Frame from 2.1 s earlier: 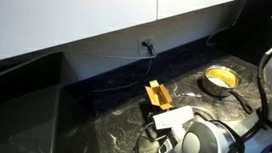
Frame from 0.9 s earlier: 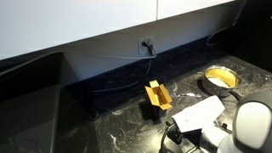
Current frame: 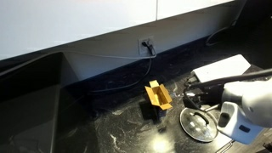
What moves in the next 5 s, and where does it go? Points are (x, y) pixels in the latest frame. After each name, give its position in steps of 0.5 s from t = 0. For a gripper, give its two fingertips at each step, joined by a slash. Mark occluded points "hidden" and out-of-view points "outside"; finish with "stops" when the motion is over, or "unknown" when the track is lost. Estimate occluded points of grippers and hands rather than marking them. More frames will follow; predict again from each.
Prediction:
gripper: (185, 100)/(204, 92) (185, 99)/(205, 93) (189, 97)/(211, 100) (198, 95)/(220, 106) (200, 92)/(220, 107) (200, 92)/(218, 108) (204, 95)/(217, 115) (207, 96)/(212, 116) (209, 98)/(211, 118) (212, 103)/(211, 121) (210, 107)/(206, 123)

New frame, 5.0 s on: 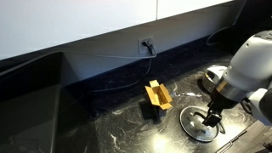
glass lid with black handle: (199, 124) (199, 124) (198, 124) (196, 124) (202, 111) (211, 92) (222, 77) (232, 71) (236, 71) (230, 73) (225, 73)
gripper: (210, 107)/(206, 123) (205, 113)/(201, 124) (203, 117)/(201, 120) (201, 118)/(200, 120) (204, 105)/(203, 108) (216, 80)/(215, 82) (228, 69)/(226, 70) (241, 63)/(239, 64) (243, 64)/(241, 65) (237, 67)/(235, 68) (232, 67)/(230, 67)

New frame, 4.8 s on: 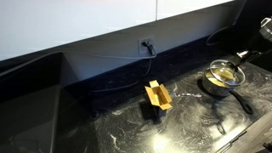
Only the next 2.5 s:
glass lid with black handle: (227, 72) (221, 75) stops
gripper: (234, 66)/(232, 67) (227, 68)/(225, 69) (227, 70)/(225, 70) (229, 69)/(222, 71) (239, 64)/(228, 70) (265, 53)/(252, 63)

